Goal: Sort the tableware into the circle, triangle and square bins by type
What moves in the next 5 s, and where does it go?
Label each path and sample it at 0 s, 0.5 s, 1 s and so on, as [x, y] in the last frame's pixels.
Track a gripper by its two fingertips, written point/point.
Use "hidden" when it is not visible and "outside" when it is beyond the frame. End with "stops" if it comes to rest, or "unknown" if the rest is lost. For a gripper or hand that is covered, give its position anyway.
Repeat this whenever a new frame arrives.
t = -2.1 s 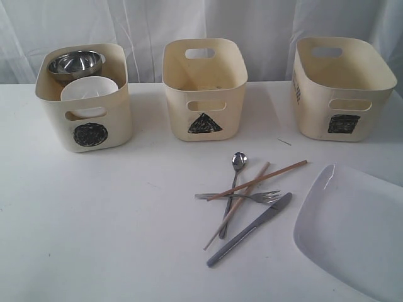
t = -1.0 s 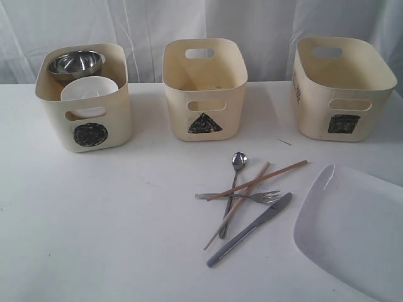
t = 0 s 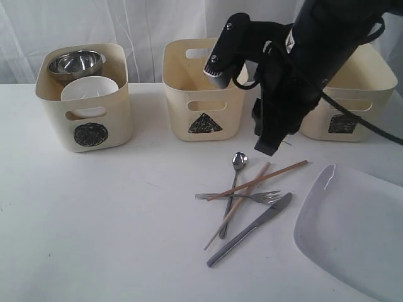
metal fork: [238, 197] [238, 197] [238, 197] [238, 197] [239, 197] [240, 198] [237, 196] [227, 181] [209, 138] [194, 92] [194, 56]
wooden chopstick: [258, 181] [258, 181] [258, 181] [258, 181] [258, 181] [257, 187] [255, 192] [250, 180] [230, 163] [205, 164] [199, 166]
robot's right gripper: [264, 136]/[273, 112] [237, 159]/[237, 132] [230, 190]/[231, 165] [223, 206]/[224, 182] [219, 203]/[221, 179] [216, 209]/[217, 192] [210, 199]/[211, 194] [198, 179]/[199, 173] [182, 134]/[184, 129] [168, 65]/[173, 61] [176, 22]/[182, 19]

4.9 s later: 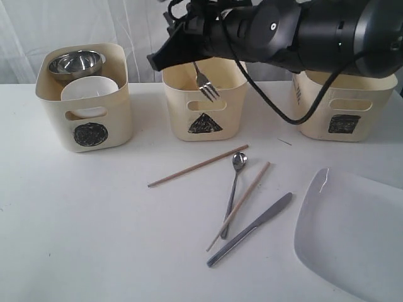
metal fork: [193, 59] [198, 45] [203, 36] hidden hidden hidden [207, 111] stops
wooden chopstick: [238, 206] [238, 206] [238, 206] [238, 206] [238, 206] [238, 206] [238, 206] [238, 206] [239, 206] [240, 204] [229, 186]
robot's right gripper: [173, 34]/[178, 31] [187, 20]/[193, 18] [194, 10]/[200, 9] [185, 25]/[201, 21] [191, 49]/[209, 41] [203, 168]/[218, 159] [237, 195]/[238, 176] [248, 209]/[239, 191] [249, 210]/[239, 193] [248, 213]/[239, 197] [239, 200]/[238, 196]

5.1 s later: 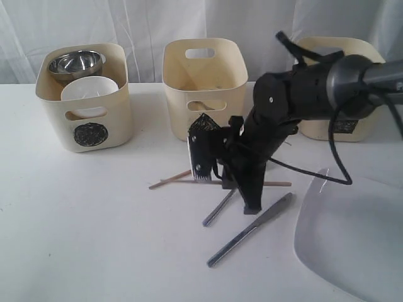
wooden chopstick: [226, 182] [208, 72] [240, 27] [225, 14] [206, 60] [214, 80] [212, 90] stops
robot's right gripper: [231, 190]/[230, 186] [204, 81]/[208, 78] [237, 16]/[242, 15] [222, 7]/[226, 6] [205, 30]/[225, 27] [210, 70]/[225, 55] [251, 189]/[242, 167] [257, 234]/[244, 213] [253, 241]/[239, 217] [253, 243]/[238, 219] [253, 254]/[237, 231]

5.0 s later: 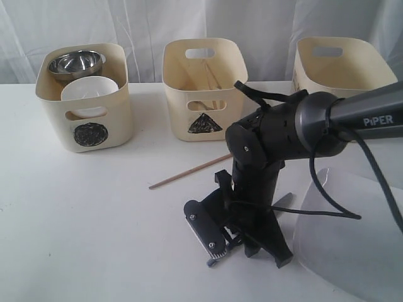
wooden chopstick: [212, 90] [212, 90] [212, 90] hidden [212, 90] [212, 90] [212, 90] [211, 90] [210, 90] hidden [207, 110]
metal table knife: [250, 229] [242, 225] [199, 182] [192, 101] [204, 53] [201, 46] [197, 42] [194, 60] [197, 94] [201, 106] [201, 106]
robot's right gripper: [253, 254]/[237, 231] [232, 238]/[229, 231] [171, 190]/[173, 182] [174, 94]/[179, 88] [200, 36]/[207, 32] [187, 22]/[194, 18] [184, 19]/[191, 16] [182, 24]/[198, 16] [191, 25]/[207, 13] [229, 144]/[236, 127] [246, 178]/[236, 161]

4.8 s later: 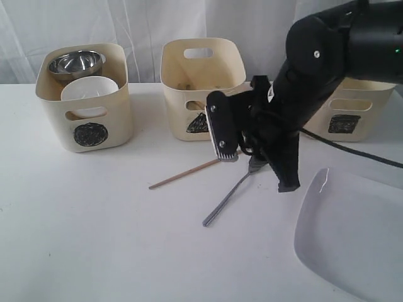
long metal spoon: [234, 189] [234, 189] [234, 189] [234, 189] [228, 176] [213, 141] [197, 106] [207, 50] [213, 28] [207, 47] [203, 83]
robot's right gripper: [256, 166]/[251, 146] [247, 190]/[230, 170] [243, 189]/[227, 171] [249, 190]/[233, 172] [248, 195]/[233, 177] [243, 193]/[241, 191] [210, 161]/[209, 158] [207, 22]/[210, 20] [204, 29]/[207, 28] [196, 34]/[200, 32] [187, 41]/[203, 31]

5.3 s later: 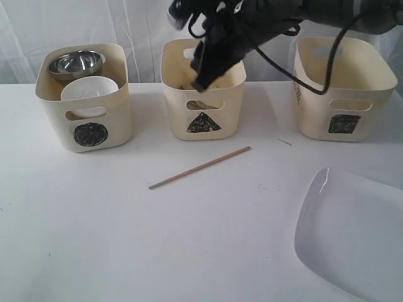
wooden chopstick: [200, 168] [200, 168] [200, 168] [200, 168] [200, 168] [201, 171] [200, 179] [196, 194] [189, 119] [193, 68] [206, 33]
robot's right gripper: [195, 72]/[206, 56] [209, 148]/[200, 123] [208, 172]/[197, 150] [203, 172]/[195, 151] [203, 179]/[195, 158] [203, 180]/[197, 159] [205, 192]/[204, 183] [191, 197]/[191, 194] [173, 132]/[174, 129] [204, 52]/[207, 50] [204, 8]/[208, 7]

